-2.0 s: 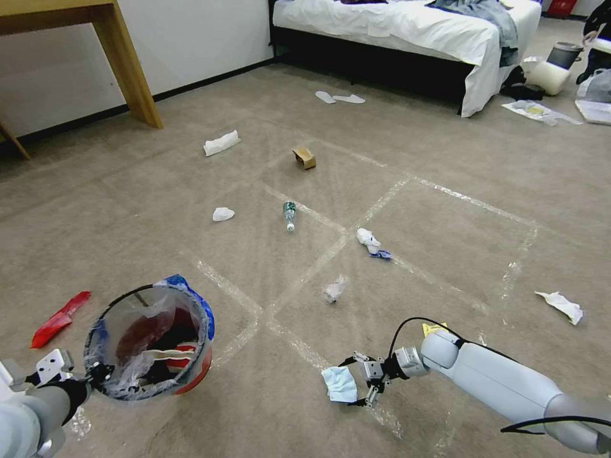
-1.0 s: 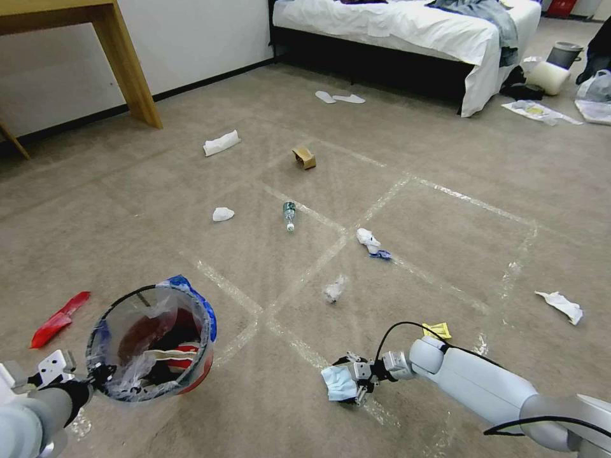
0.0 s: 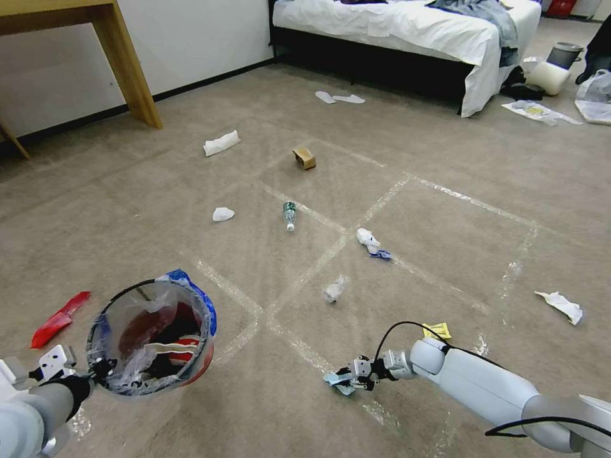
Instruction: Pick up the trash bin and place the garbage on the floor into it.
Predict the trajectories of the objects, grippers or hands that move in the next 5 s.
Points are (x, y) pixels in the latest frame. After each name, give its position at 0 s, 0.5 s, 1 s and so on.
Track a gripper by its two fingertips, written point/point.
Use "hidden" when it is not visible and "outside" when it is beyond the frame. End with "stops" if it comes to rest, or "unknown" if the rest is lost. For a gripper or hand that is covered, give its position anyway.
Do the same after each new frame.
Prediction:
red trash bin with plastic liner: (153, 333) (153, 332) (163, 324) (170, 318) (167, 322) (167, 322) (166, 323) (167, 323) (165, 326) (162, 330) (160, 334)
light blue face mask: (339, 383) (326, 349) (289, 284) (244, 241) (164, 284) (162, 288) (159, 291) (182, 339) (185, 355) (182, 360) (179, 365)
robot's left gripper: (115, 362)/(116, 362) (116, 361)/(116, 361) (127, 353)/(127, 353) (134, 345)/(134, 345) (132, 349)/(132, 349) (131, 351)/(131, 351) (131, 352)/(131, 351) (132, 351)/(132, 350) (130, 352)/(130, 352) (128, 354)/(128, 354) (123, 364)/(123, 364)
robot's right gripper: (337, 374)/(338, 383) (325, 347)/(325, 347) (312, 228)/(312, 228) (240, 244)/(240, 244) (171, 281)/(171, 281) (154, 291)/(154, 291) (157, 276)/(153, 302) (168, 263)/(163, 315) (188, 216)/(170, 263) (333, 159)/(300, 177) (407, 184)/(370, 191)

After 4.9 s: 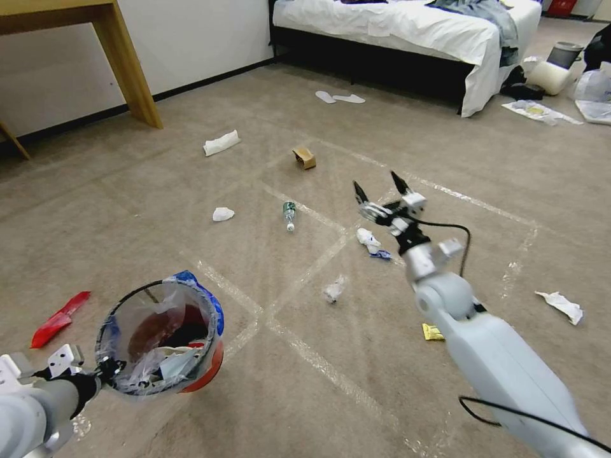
yellow snack wrapper: (436, 331) (436, 331) (436, 331) (436, 331) hidden hidden hidden (464, 406) stops
crumpled clear plastic wrap: (335, 289) (335, 289) (335, 289) (335, 293) (336, 304) (337, 318) (340, 336) (342, 350) stops
robot's right gripper: (399, 177)/(362, 185) (428, 210)/(388, 216) (442, 235)/(399, 240) (434, 256)/(391, 263) (433, 257)/(389, 264) (431, 255)/(388, 263) (427, 258)/(384, 266) (437, 251)/(395, 263) (417, 254)/(391, 284) (417, 282)/(406, 321) (449, 325)/(460, 370)

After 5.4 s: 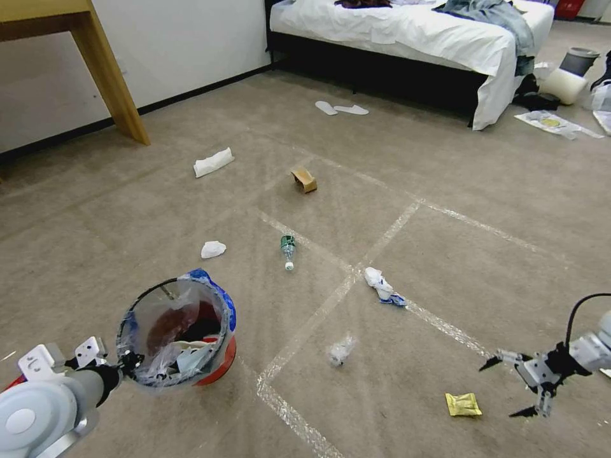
yellow snack wrapper: (464, 406) (464, 406) (464, 406) (464, 406) (464, 406) (464, 406) (462, 404) (457, 401) (425, 290) (366, 224) (285, 230)
robot's left gripper: (143, 358)/(143, 358) (142, 359)/(142, 359) (140, 355)/(140, 355) (141, 356)/(141, 356) (142, 355)/(143, 355) (144, 354)/(144, 354) (146, 352)/(146, 352) (146, 351)/(146, 350) (147, 352)/(147, 351) (146, 345)/(146, 345) (142, 346)/(142, 346)
robot's right gripper: (482, 369)/(513, 415) (482, 382)/(509, 425) (472, 383)/(496, 424) (457, 383)/(477, 423) (461, 382)/(482, 421) (459, 384)/(479, 422) (462, 396)/(471, 414) (467, 404)/(467, 404) (423, 299)/(423, 299) (379, 202)/(378, 202) (293, 230)/(293, 230)

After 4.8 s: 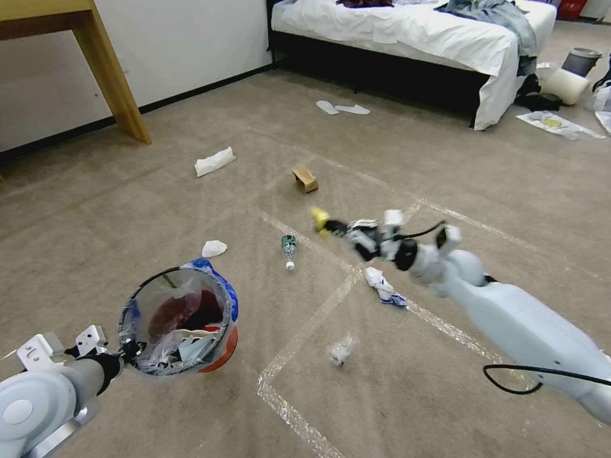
yellow snack wrapper: (320, 221) (234, 242) (171, 271) (152, 297) (168, 305) (195, 332) (202, 339) (202, 344) stops
robot's right gripper: (321, 224)/(321, 224) (244, 241)/(244, 241) (184, 267)/(184, 267) (160, 295)/(160, 295) (174, 304)/(174, 304) (184, 298)/(186, 318) (186, 282)/(190, 328) (185, 257)/(182, 304) (283, 202)/(279, 243) (326, 264)/(330, 297) (341, 304)/(349, 337)

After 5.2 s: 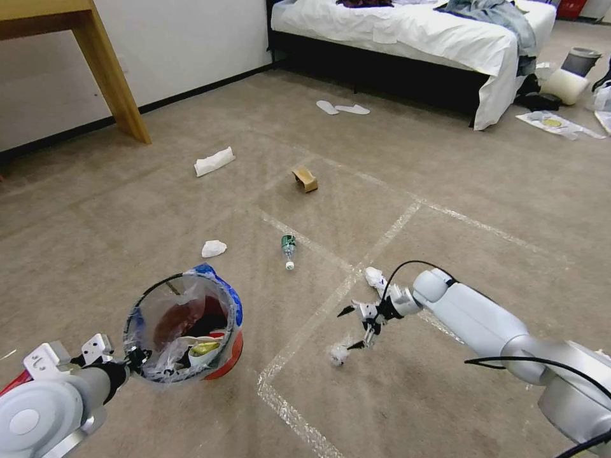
crumpled clear plastic wrap: (342, 350) (342, 350) (342, 350) (344, 347) (344, 348) (341, 346) (330, 331) (310, 266) (257, 202) (201, 249) (195, 289)
robot's right gripper: (340, 314)/(350, 346) (329, 331)/(338, 363) (326, 325)/(335, 357) (334, 323)/(345, 354) (333, 326)/(346, 356) (333, 328)/(344, 355) (334, 335)/(338, 344) (318, 273)/(318, 273) (267, 158)/(267, 158) (207, 252)/(207, 252) (201, 283)/(201, 283)

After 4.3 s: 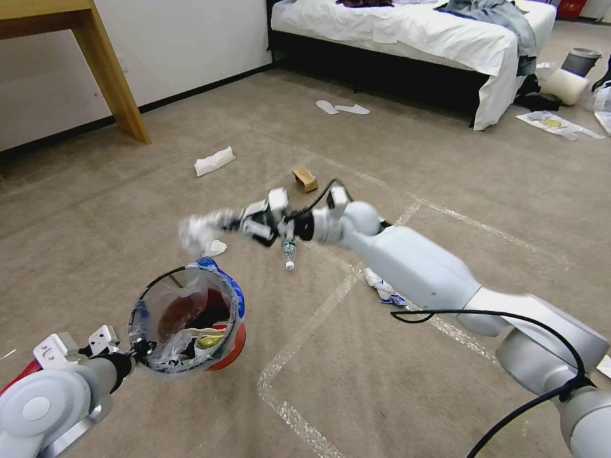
crumpled clear plastic wrap: (203, 233) (197, 273) (194, 300) (193, 309) (192, 317) (194, 319) (196, 319) (198, 320) (194, 314) (189, 307) (212, 316)
robot's right gripper: (215, 215)/(215, 215) (205, 276)/(205, 276) (200, 295)/(200, 295) (198, 305)/(198, 305) (196, 292)/(199, 315) (198, 278)/(205, 322) (193, 267)/(200, 313) (189, 279)/(205, 322) (179, 277)/(203, 315) (168, 274)/(196, 312) (185, 297)/(223, 325)

